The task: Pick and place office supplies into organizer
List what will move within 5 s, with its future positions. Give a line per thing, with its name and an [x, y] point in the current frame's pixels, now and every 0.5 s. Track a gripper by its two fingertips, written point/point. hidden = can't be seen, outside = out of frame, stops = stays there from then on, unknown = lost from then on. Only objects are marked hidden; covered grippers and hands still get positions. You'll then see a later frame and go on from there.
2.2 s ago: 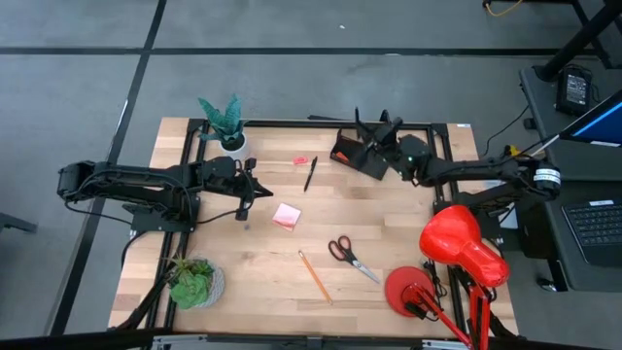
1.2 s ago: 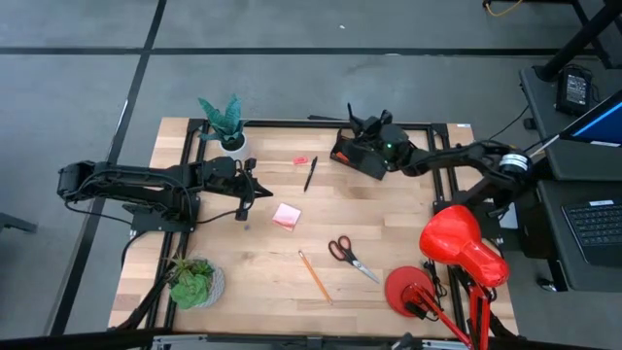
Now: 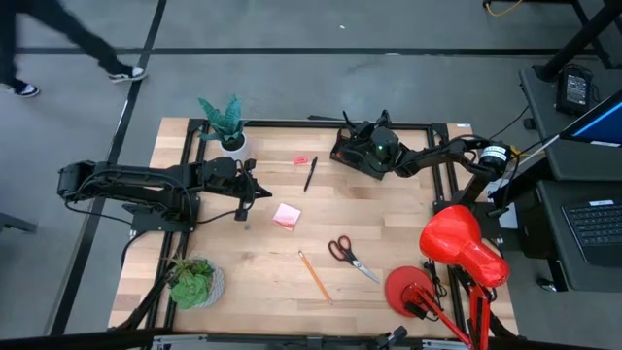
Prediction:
robot's left gripper: [272, 196]/[272, 196] [272, 196]/[272, 196] [271, 196]/[271, 196] [251, 211]/[251, 211] [245, 213]/[245, 213] [239, 214]/[241, 220] [242, 217]/[244, 224] [243, 223]/[244, 229] stops
robot's right gripper: [347, 125]/[350, 123] [346, 124]/[351, 120] [343, 125]/[343, 125] [327, 163]/[327, 163] [321, 190]/[321, 190] [319, 191]/[319, 191] [317, 198]/[317, 198] [316, 205]/[316, 204] stops

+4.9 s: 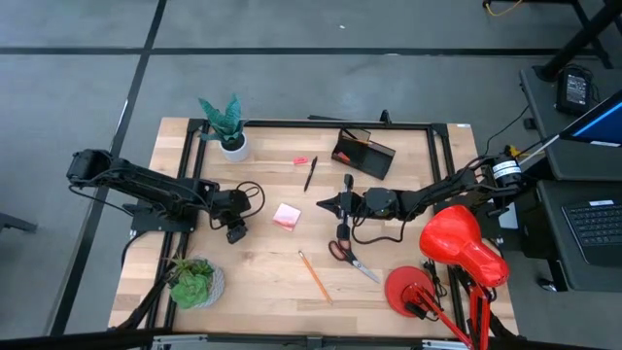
small blue paper clip: [247, 227] [247, 227] [247, 227] [247, 227] [247, 227] [247, 227] [250, 227] [256, 224] [272, 205] [288, 184] [300, 182]
robot's left gripper: [245, 225]/[247, 231] [246, 226]/[247, 229] [246, 226]/[247, 229] [247, 227]/[248, 231] [247, 227]/[248, 231] [248, 227]/[248, 230] [249, 228]/[249, 228] [254, 228]/[254, 228] [272, 202]/[272, 202] [287, 182]/[287, 182] [302, 180]/[302, 180]
robot's right gripper: [316, 205]/[317, 204] [316, 205]/[317, 204] [316, 205]/[317, 204] [317, 205]/[317, 204] [317, 205]/[317, 205] [317, 205]/[317, 205] [317, 205]/[317, 205] [317, 205]/[317, 205] [316, 204]/[316, 203] [315, 198]/[315, 197] [315, 194]/[316, 187]

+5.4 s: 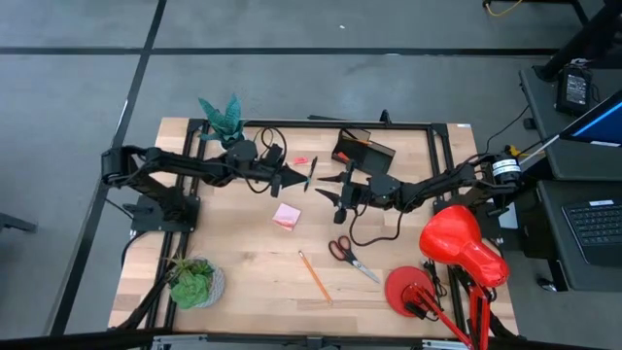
small blue paper clip: [309, 180] [313, 180] [317, 180] [317, 179] [317, 178] [317, 178] [316, 178] [315, 178] [316, 173] [320, 159] [320, 157]
robot's left gripper: [308, 179]/[308, 179] [314, 179]/[314, 179] [315, 179]/[315, 179] [315, 177]/[315, 177] [315, 177]/[315, 177] [315, 177]/[315, 177] [315, 177]/[315, 178] [312, 170]/[312, 172] [306, 161]/[306, 162] [290, 152]/[290, 152] [278, 163]/[278, 163]
robot's right gripper: [315, 189]/[317, 179] [312, 188]/[314, 177] [313, 186]/[315, 175] [313, 181]/[315, 174] [313, 181]/[315, 173] [313, 179]/[314, 175] [313, 179]/[314, 175] [313, 180]/[314, 176] [315, 175]/[316, 172] [319, 162]/[321, 159] [323, 158]/[325, 156]

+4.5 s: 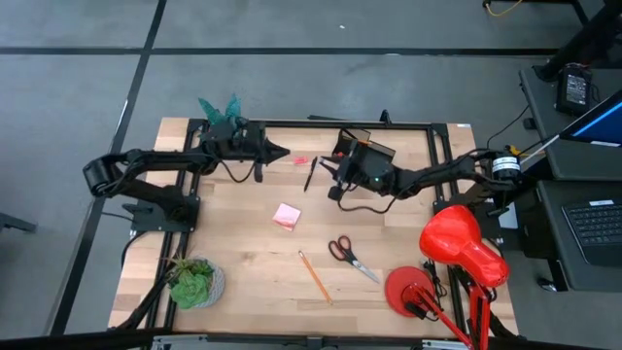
robot's left gripper: [290, 152]/[290, 152] [278, 163]/[278, 163] stops
robot's right gripper: [319, 162]/[321, 159] [323, 158]/[325, 156] [334, 156]/[336, 153] [339, 152]/[341, 150] [340, 154]/[343, 152] [342, 153]/[344, 151] [342, 154]/[345, 152] [340, 155]/[346, 150] [336, 153]/[341, 148] [314, 159]/[316, 155] [318, 171]/[319, 170]

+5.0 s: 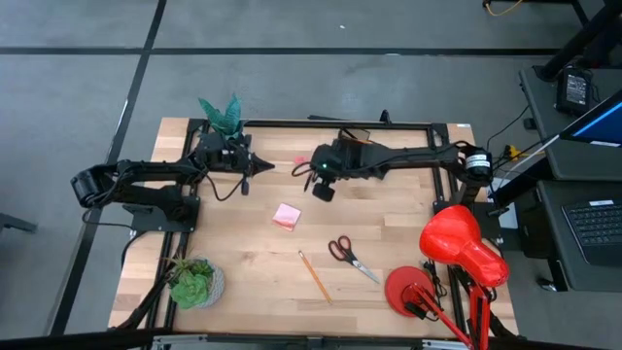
robot's left gripper: [275, 167]/[275, 167] [273, 175]/[273, 175] [268, 181]/[268, 181] [256, 187]/[256, 187] stops
robot's right gripper: [318, 171]/[319, 170] [322, 205]/[322, 204] [324, 221]/[324, 221] [321, 232]/[321, 232] [325, 241]/[325, 241] [335, 247]/[337, 243] [334, 248]/[339, 242] [336, 251]/[340, 245] [336, 250]/[340, 243] [338, 244]/[343, 238] [338, 244]/[342, 237]

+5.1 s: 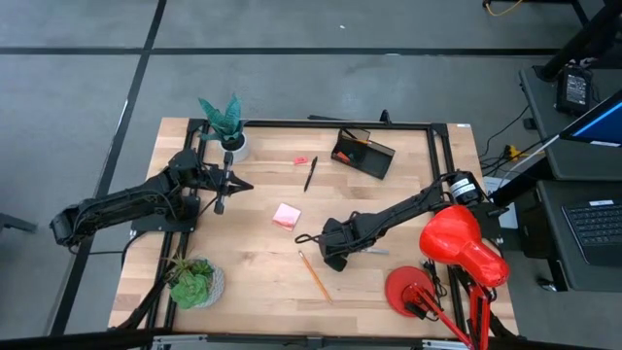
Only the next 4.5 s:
scissors with red and black handles: [356, 249] [356, 247] [354, 241] [351, 231] [349, 213] [346, 186] [343, 159] [346, 139] [350, 128] [344, 122]
robot's right gripper: [338, 244]/[342, 238] [339, 242]/[341, 238] [335, 241]/[337, 238] [331, 228]/[333, 225] [331, 209]/[334, 206] [318, 182]/[320, 179] [323, 151]/[326, 148] [338, 129]/[341, 127] [344, 115]/[347, 113] [345, 113]/[345, 113]

